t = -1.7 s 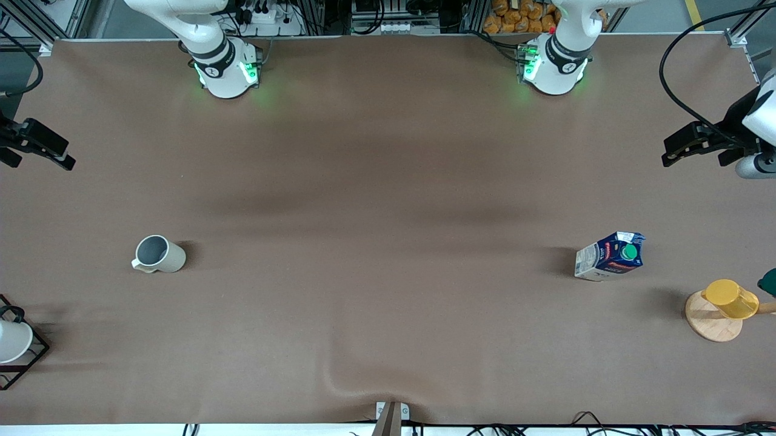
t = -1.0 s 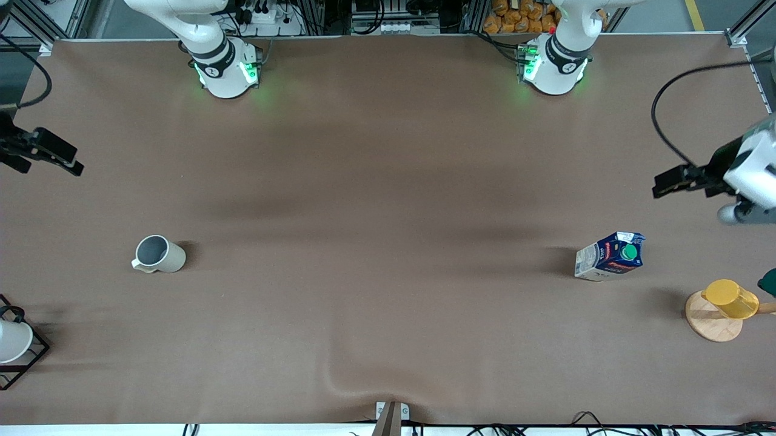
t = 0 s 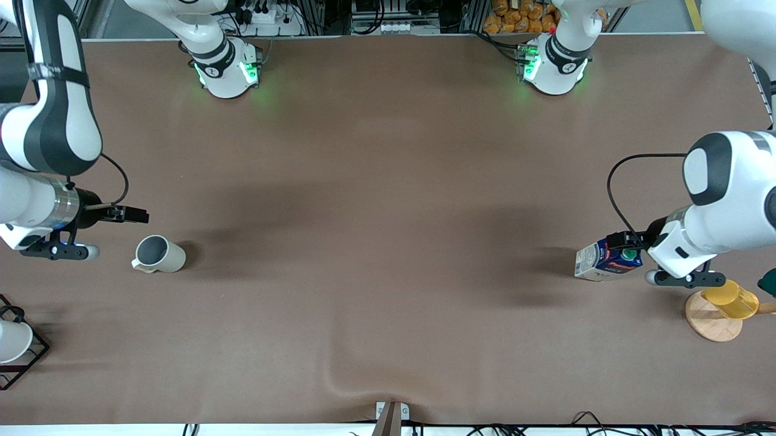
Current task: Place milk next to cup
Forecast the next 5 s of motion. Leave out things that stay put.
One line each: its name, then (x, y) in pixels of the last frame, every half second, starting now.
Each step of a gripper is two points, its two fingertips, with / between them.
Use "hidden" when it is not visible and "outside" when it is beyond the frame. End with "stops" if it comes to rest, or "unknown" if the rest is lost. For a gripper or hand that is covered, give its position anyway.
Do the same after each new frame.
grey cup with handle: (159, 254) (159, 254) (159, 254) (160, 254) (175, 252) (196, 248) (269, 240) (337, 239) (373, 243) stops
blue and white milk carton: (609, 257) (609, 257) (609, 257) (608, 257) (604, 255) (598, 252) (592, 250) (587, 246) (562, 236) (526, 222) (478, 200)
robot's left gripper: (611, 247)/(650, 247) (608, 249)/(647, 249) (608, 249)/(647, 250) (606, 249)/(634, 250) (611, 251)/(626, 251) (606, 242)/(622, 244) (601, 240)/(618, 242) (599, 233)/(616, 236) (574, 225)/(592, 228) (536, 207)/(553, 210) (476, 184)/(493, 186)
robot's right gripper: (107, 216)/(145, 218) (99, 226)/(132, 229) (119, 239)/(146, 242) (137, 246)/(152, 248) (146, 247)/(148, 247) (169, 241)/(170, 241) (256, 228)/(257, 229) (331, 224)/(332, 225) (370, 229)/(371, 230) (371, 229)/(373, 231) (356, 219)/(373, 240)

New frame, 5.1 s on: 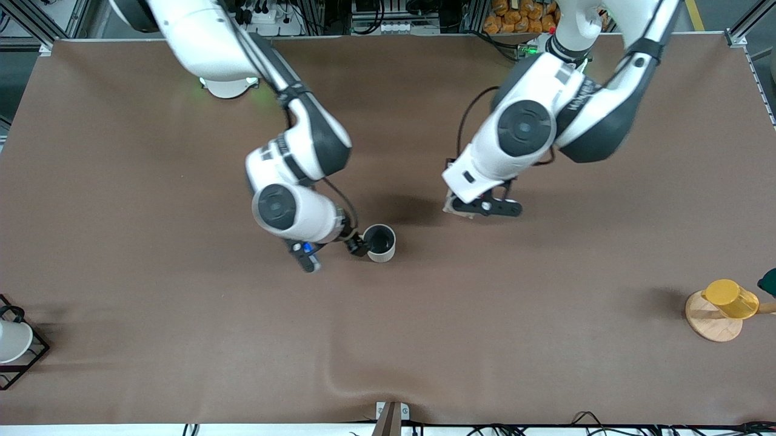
blue and white milk carton: (464, 194) (433, 189) (401, 184) (393, 192) (387, 200) (383, 202) stops
robot's left gripper: (463, 177)/(480, 179) (415, 159)/(431, 159) (390, 168)/(407, 168) (380, 179)/(396, 179) (381, 190)/(398, 189) (373, 190)/(393, 190) (357, 190)/(394, 191) (411, 173)/(457, 166) (567, 194)/(616, 184) (618, 197)/(668, 188) (642, 198)/(691, 186)
robot's right gripper: (341, 217)/(362, 243) (246, 223)/(276, 246) (158, 239)/(195, 253) (75, 235)/(114, 241) (52, 202)/(96, 207) (45, 182)/(90, 186) (31, 169)/(78, 173) (37, 163)/(82, 167) stops

